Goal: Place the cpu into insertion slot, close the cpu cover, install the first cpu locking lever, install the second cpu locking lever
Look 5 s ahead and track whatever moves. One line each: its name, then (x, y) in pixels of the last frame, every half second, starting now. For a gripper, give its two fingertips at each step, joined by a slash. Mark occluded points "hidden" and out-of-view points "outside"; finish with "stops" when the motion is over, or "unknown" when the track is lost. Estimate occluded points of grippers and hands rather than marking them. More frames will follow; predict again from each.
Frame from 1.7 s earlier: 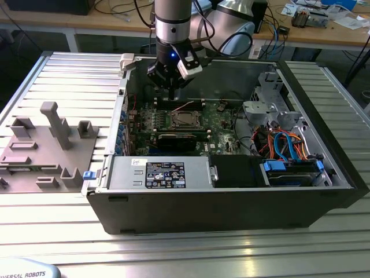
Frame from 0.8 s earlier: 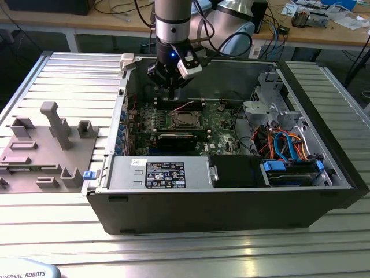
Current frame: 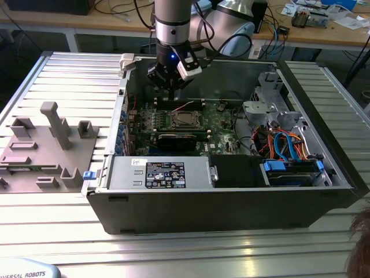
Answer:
gripper: (171, 99)/(171, 99) (171, 100)/(171, 100) (171, 101)/(171, 101) (172, 102)/(172, 102) (174, 102)/(174, 102) (174, 103)/(174, 103) stops

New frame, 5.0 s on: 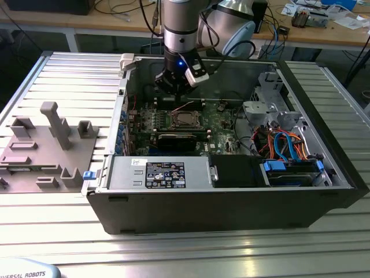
gripper: (177, 104)/(177, 104) (178, 104)/(178, 104) (178, 105)/(178, 105) (179, 105)/(179, 105) (181, 106)/(181, 106) (184, 108)/(184, 108) (186, 109)/(186, 109) (188, 110)/(187, 110) (188, 110)/(188, 110) stops

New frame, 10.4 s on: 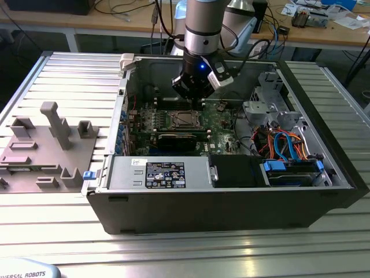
gripper: (194, 108)/(193, 108) (194, 109)/(193, 109) (194, 110)/(193, 110) (194, 112)/(194, 112) (194, 114)/(194, 115) (194, 113)/(194, 113) (194, 114)/(194, 114) (193, 119)/(193, 119) (190, 123)/(190, 123) (185, 123)/(185, 123) (181, 125)/(180, 125)

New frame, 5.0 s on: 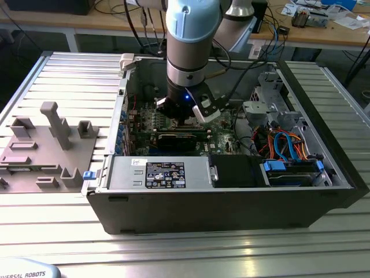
gripper: (181, 125)/(180, 125) (177, 127)/(176, 127) (172, 128)/(172, 128) (171, 129)/(171, 129) (171, 129)/(170, 129) (170, 129)/(170, 129) (170, 128)/(170, 128) (170, 129)/(170, 129) (170, 129)/(170, 129) (170, 127)/(170, 127) (172, 126)/(171, 126)

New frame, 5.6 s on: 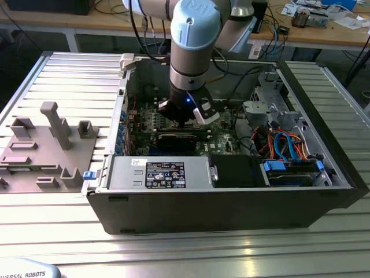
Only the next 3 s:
gripper: (181, 126)/(181, 126) (183, 124)/(183, 124) (184, 121)/(184, 121) (185, 119)/(185, 119) (185, 119)/(185, 119) (186, 117)/(186, 117) (186, 113)/(186, 113)

